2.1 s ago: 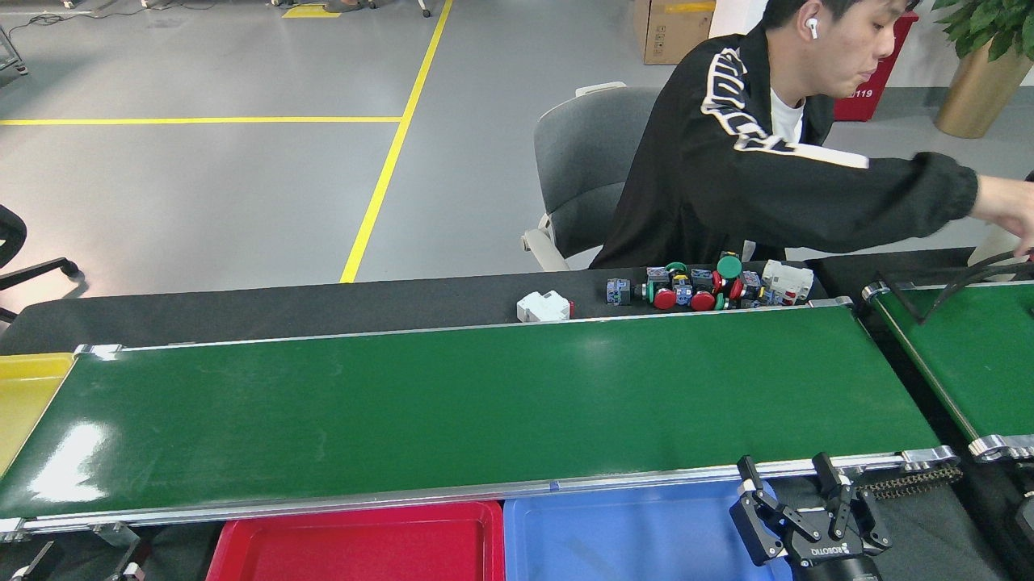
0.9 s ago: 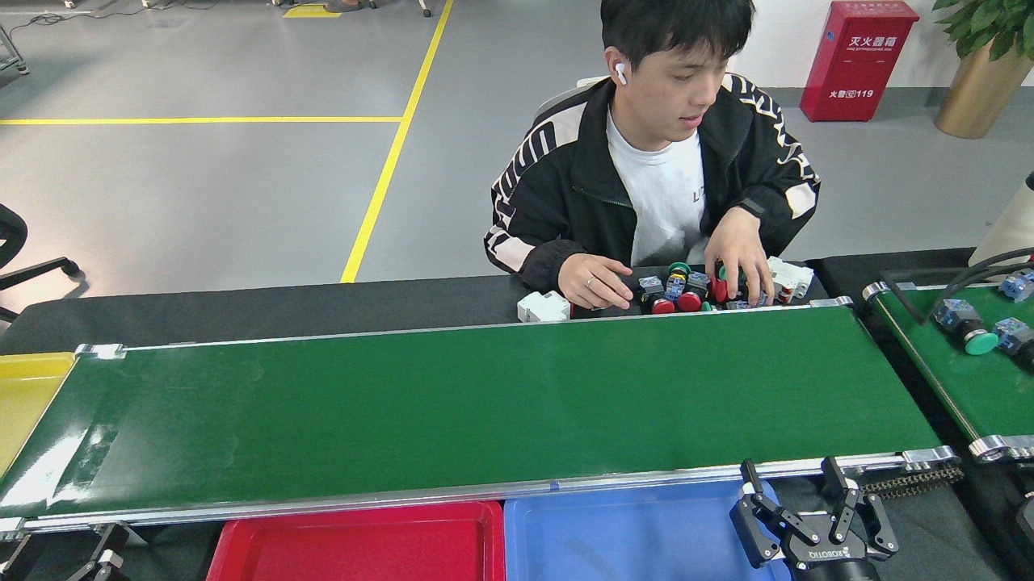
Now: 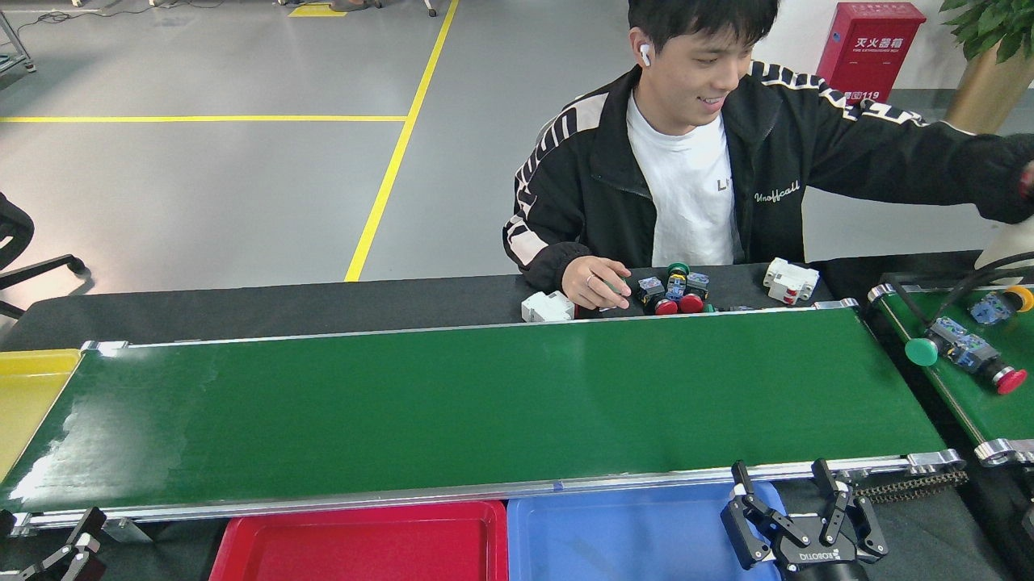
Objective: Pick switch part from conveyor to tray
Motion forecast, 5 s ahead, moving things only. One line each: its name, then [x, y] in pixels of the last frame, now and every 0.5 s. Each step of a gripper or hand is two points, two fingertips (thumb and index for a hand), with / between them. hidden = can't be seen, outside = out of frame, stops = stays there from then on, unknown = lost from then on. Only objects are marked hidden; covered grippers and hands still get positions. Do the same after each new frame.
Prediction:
green push-button switch: [937, 341] [892, 348] [863, 371] [830, 373] [804, 374] [776, 376] [741, 381] [713, 382] [674, 382] [625, 383] [583, 384]
red push-button switch: [989, 365] [930, 394] [867, 413] [832, 413] [803, 416] [789, 412] [514, 500] hidden hidden hidden hidden
yellow push-button switch: [1002, 305] [968, 308] [952, 321] [937, 338] [875, 382] [847, 387] [809, 384] [784, 393] [743, 392] [695, 390] [653, 389]
green push-button switch: hidden [1029, 323] [1009, 309] [966, 310] [952, 321] [875, 351] [827, 355] [802, 357] [763, 355] [714, 353] [673, 352]
red push-button switch: hidden hidden [1031, 365] [1009, 358] [971, 361] [912, 371] [825, 425] [780, 434] [735, 433] [688, 430] [645, 427]
red push-button switch: hidden hidden hidden [1032, 387] [1015, 381] [976, 386] [877, 387] [849, 390] [808, 389] [759, 385] [717, 384]
white circuit breaker: [790, 282] [790, 282] [788, 265] hidden [1026, 323] [1007, 332] [974, 336] [965, 348] [931, 350] [866, 360] [824, 360]
white circuit breaker: [548, 308] [548, 308] [546, 308] [545, 308] [548, 308] [549, 308] [549, 308] [552, 308] [543, 308] [530, 309] [519, 310]
green push-button switch: [677, 281] [677, 281] [675, 281] [674, 281] [677, 282] [678, 286] [881, 207] hidden [982, 334] [923, 326] [882, 325]
red push-button switch: [658, 297] [658, 297] [656, 297] [654, 297] [659, 297] [669, 299] [748, 240] hidden [1023, 336] [971, 338] [925, 336]
green push-button switch: [601, 289] [601, 287] [599, 289] [598, 289] [626, 284] [643, 292] [727, 229] hidden hidden [1015, 332] [975, 332]
green push-button switch: [730, 308] [730, 308] [729, 308] [727, 308] [730, 310] [730, 310] [730, 310] [732, 311] [724, 308] [701, 302] [689, 298]
hand on the left: [628, 273]/[630, 295] [628, 277]/[627, 294] [627, 287]/[624, 306] [627, 289]/[624, 305] [656, 290]/[650, 302] [670, 286]/[678, 302] [768, 230]/[764, 261] [1016, 304]/[1022, 329] [741, 197]/[748, 231] [562, 295]/[526, 308] [536, 290]/[513, 305]
hand on the right: [1024, 190]/[1032, 186] [952, 203]/[1003, 209] [772, 262]/[801, 270] [1025, 266]/[1030, 271] [750, 197]/[776, 201] [665, 268]/[683, 296] [854, 218]/[894, 222] [1023, 230]/[1028, 210] [756, 231]/[762, 250] [657, 276]/[668, 299] [656, 275]/[659, 299]
robot's left gripper: [16, 518]/[99, 516] [38, 536]/[120, 535] [42, 541]/[125, 538] [55, 544]/[136, 544] [63, 547]/[143, 546] [65, 547]/[145, 547] [66, 547]/[145, 547] [68, 547]/[147, 547] [69, 552]/[148, 551] [57, 553]/[138, 549] [56, 559]/[137, 553]
robot's right gripper: [817, 464]/[742, 466] [816, 465]/[741, 468] [822, 465]/[746, 466] [886, 463]/[806, 456] [836, 417]/[793, 412] [788, 402]/[779, 402] [519, 480]/[502, 499] [506, 466]/[455, 523] [762, 448]/[686, 451] [767, 442]/[693, 443] [673, 416]/[619, 422]

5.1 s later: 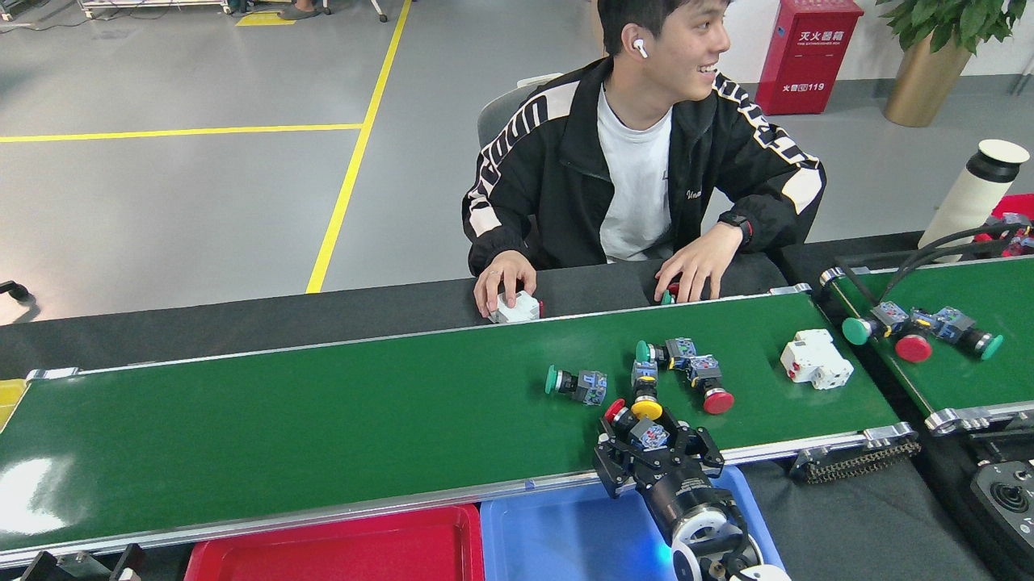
green push-button switch: [575, 384] [544, 387] [525, 390] [505, 392] [466, 396] [429, 399] [399, 399] [377, 403] [301, 522] hidden hidden
yellow push-button switch: [645, 389] [579, 404] [516, 465] [454, 528] stops
green push-button switch: [666, 352] [644, 359] [628, 364] [612, 368] [573, 370] [537, 371] [508, 371] [470, 376] [444, 378] [412, 381] [379, 383]
red push-button switch: [637, 426] [575, 446] [513, 511] [452, 577] [448, 575] [443, 575] [443, 573] [440, 573] hidden hidden hidden
red push-button switch: [709, 384] [686, 390] [668, 397] [651, 403] [611, 403] [572, 403] [544, 402] [497, 435] [459, 535] [450, 558] [451, 558]
white circuit breaker: [816, 360] [796, 368] [782, 376] [768, 384] [728, 383] [690, 382] [660, 384] [622, 386] [598, 391] [567, 393] [532, 396]
white circuit breaker: [517, 310] [526, 308] [554, 300] [586, 290] [798, 304] [996, 338] [966, 341] [930, 342] [906, 364] [878, 377] [849, 382]
green push-button switch: [874, 324] [829, 353] [815, 365] [802, 374] [763, 373] [724, 371] [696, 373] [657, 374] [635, 380] [602, 382] [570, 385]
red push-button switch: [916, 336] [862, 363] [847, 375] [833, 386] [792, 384] [753, 382] [725, 384] [685, 384] [662, 391] [630, 393] [598, 396]
green push-button switch: [968, 332] [938, 343] [905, 371] [872, 400] [831, 399] [792, 397] [762, 399] [722, 399] [699, 406] [667, 408] [633, 411]
red push-button switch: [698, 286] [728, 270] [857, 303] [988, 337] [898, 345] [809, 353] [772, 347] [735, 347] [716, 353] [686, 356] [655, 358]
green push-button switch: [687, 297] [709, 279] [862, 323] [1019, 371] [941, 375] [862, 379] [828, 381] [790, 381] [769, 390] [738, 392] [707, 395]
hand on the left: [532, 289]/[511, 305] [541, 289]/[520, 305] [567, 278]/[540, 300] [598, 263]/[565, 292] [755, 219]/[748, 235] [900, 194]/[913, 196] [623, 238]/[623, 266] [567, 262]/[563, 273] stops
hand on the right: [656, 274]/[658, 299] [682, 270]/[702, 286] [817, 254]/[854, 267] [952, 234]/[1004, 245] [846, 232]/[872, 239] [767, 252]/[773, 260] [729, 255]/[736, 263] [677, 250]/[687, 262] [671, 249]/[682, 264] stops
robot's left gripper: [56, 559]/[137, 553] [61, 550]/[142, 544] [71, 540]/[151, 535] [101, 529]/[178, 531] [256, 448]/[318, 472] [367, 422]/[423, 450] [383, 400]/[426, 418] [378, 410]/[386, 413] [295, 524]/[305, 529] [237, 564]/outside [100, 579]/[181, 568]
robot's right gripper: [649, 413]/[612, 418] [585, 430]/[557, 442] [477, 536]/outside [528, 484]/[472, 538] [681, 487]/[615, 500] [613, 411]/[549, 422] [557, 394]/[532, 400] [506, 422]/[485, 432] [478, 523]/outside [619, 383]/[553, 404] [701, 464]/[628, 468]

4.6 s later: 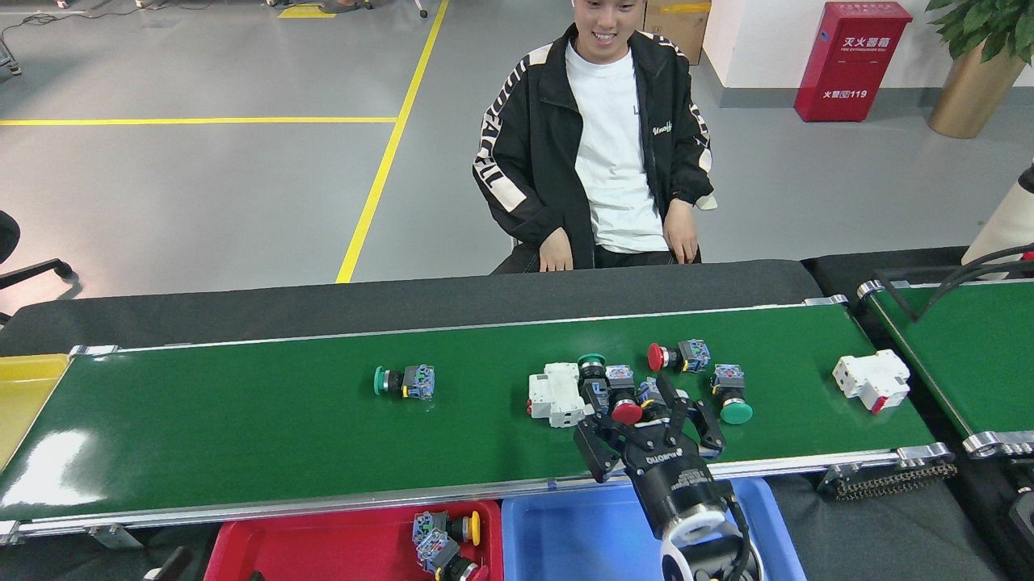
green push-button switch: [404, 381] [372, 384] [343, 385] [315, 385] [293, 379] [286, 390] [233, 554] [261, 567] [284, 576] stops
red push-button switch: [451, 558] [451, 558] [451, 557] [449, 555] [441, 555] [430, 562] stops
white circuit breaker: [559, 394] [524, 397] [489, 399] [453, 401] [407, 405] [374, 408] [353, 410] [322, 413] [293, 414] [261, 415] [219, 421]
white circuit breaker: [871, 379] [842, 383] [811, 384] [778, 385] [734, 381] [705, 386] [689, 389] [661, 393] [635, 393] [622, 406] [648, 484]
green push-button switch: [595, 382] [563, 386] [525, 382] [487, 380] [443, 384] [411, 387] [394, 389] [363, 393] [333, 395] [302, 395] [261, 396]
red push-button switch: [622, 394] [592, 397] [559, 398] [518, 416] [440, 515] [420, 548] hidden hidden hidden hidden hidden
green push-button switch: [659, 408] [626, 411] [589, 403] [546, 412] [473, 498] [419, 527] stops
red push-button switch: [679, 357] [649, 358] [619, 359] [587, 360] [545, 361] [514, 365] [497, 368] [469, 371] [442, 373] [412, 374] [371, 379]
green push-button switch: [730, 392] [700, 395] [668, 396] [634, 397] [591, 397] [559, 402] [539, 405] [509, 408] [479, 410] [448, 413] [406, 418]
robot's left gripper: [203, 555]/outside [104, 565]/[184, 555] [245, 442]/[312, 446] [281, 395]/[343, 397] [272, 377]/[328, 380] [291, 388]/[297, 388] [244, 549]/[264, 561] [215, 547]/outside [74, 565]/[154, 557] [180, 466]/[250, 467] [213, 424]/[257, 424]
robot's right gripper: [654, 379]/[586, 391] [695, 459]/[623, 462] [614, 402]/[551, 410] [559, 391]/[530, 398] [488, 483]/[431, 537] [446, 471]/[392, 538] [675, 415]/[605, 419] [697, 443]/[628, 444] [665, 395]/[635, 397] [630, 395]/[604, 399] [679, 491]/[656, 509]

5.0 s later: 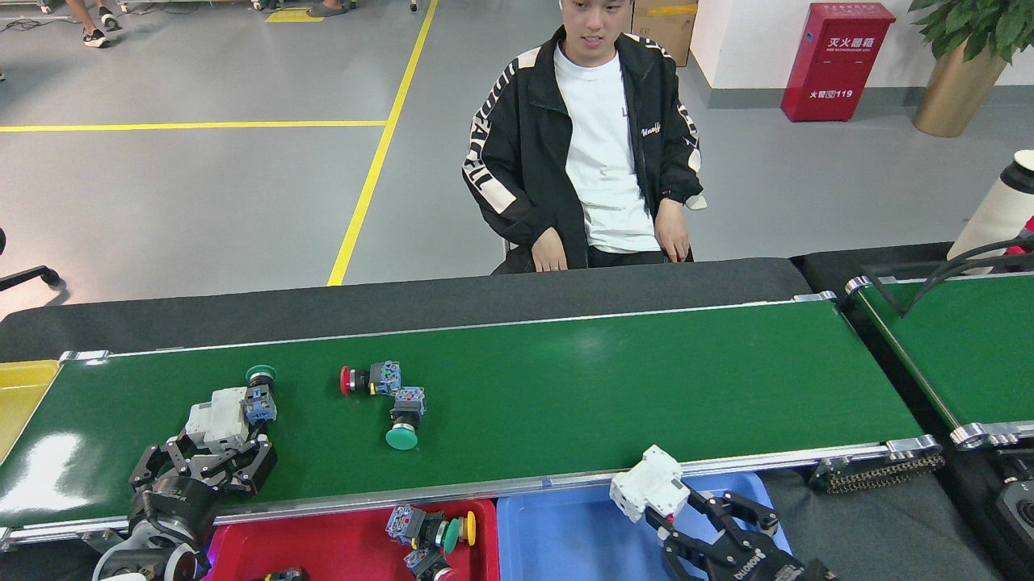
white circuit breaker: [218, 421] [192, 436] [213, 502] [418, 539] [574, 578] stops
white circuit breaker: [649, 486] [729, 546] [740, 562] [741, 562] [734, 560] stops
green push-button switch: [260, 395] [237, 400] [216, 397] [185, 398] [141, 407] [115, 405] [84, 406] [50, 407] [14, 424] hidden hidden
red push-button switch: [370, 379] [332, 386] [310, 384] [280, 386] [238, 394] [213, 392] [182, 393] [148, 391] [113, 393] [76, 397] [48, 398]
green push-button switch: [406, 418] [366, 424] [342, 425] [309, 427] [266, 434] [238, 433] [205, 435] [177, 418] [154, 407] [164, 414] [268, 508]
robot's left gripper: [216, 423]/[253, 423] [195, 439]/[200, 439] [220, 492]/[225, 494] [443, 532]/[446, 538] [562, 558]/outside [233, 482]/[301, 512] [118, 545]/[202, 543] [108, 456]/[181, 449] [138, 420]/[196, 412] [176, 412]/[180, 411] [281, 523]/[285, 527]
robot's right gripper: [681, 492]/[658, 510] [779, 539]/outside [830, 441]/[767, 464] [828, 465]/[756, 463] [810, 459]/[739, 459] [803, 457]/[732, 458] [800, 457]/[729, 459] [797, 450]/[727, 450] stops

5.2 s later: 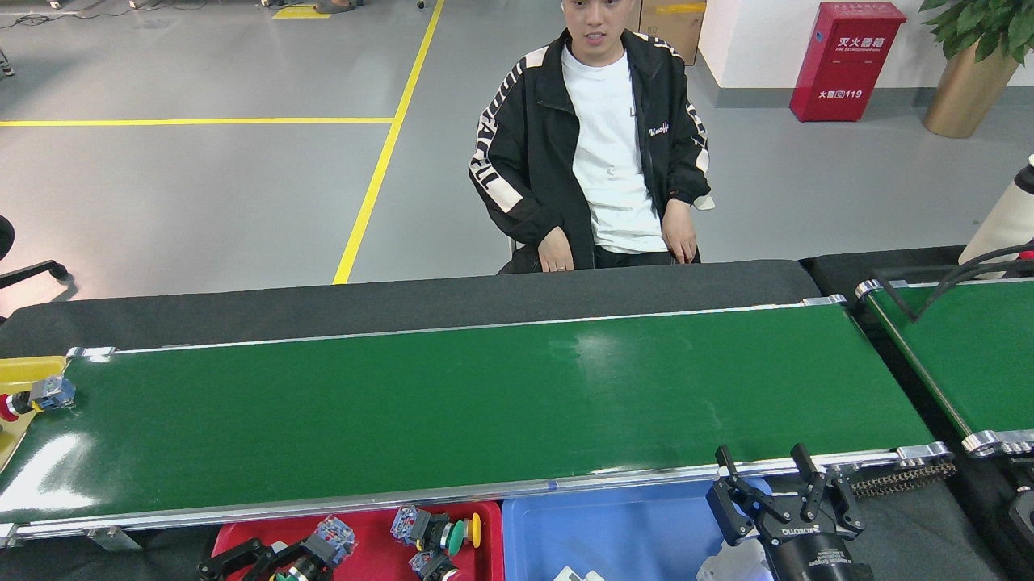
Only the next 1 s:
red push-button switch: [36, 399] [11, 419] [10, 420]
green push-button switch: [315, 550] [352, 549] [360, 542]
hand on the left: [570, 260]/[567, 273] [567, 255]/[569, 271] [389, 239]/[374, 257]
hand on the right: [666, 247]/[679, 263] [612, 258]/[606, 269] outside
robot's left gripper: [295, 536]/outside [194, 524]/[259, 555] [93, 565]/[171, 572]
robot's right gripper: [796, 451]/[726, 452] [798, 445]/[727, 447] [758, 445]/[688, 450]

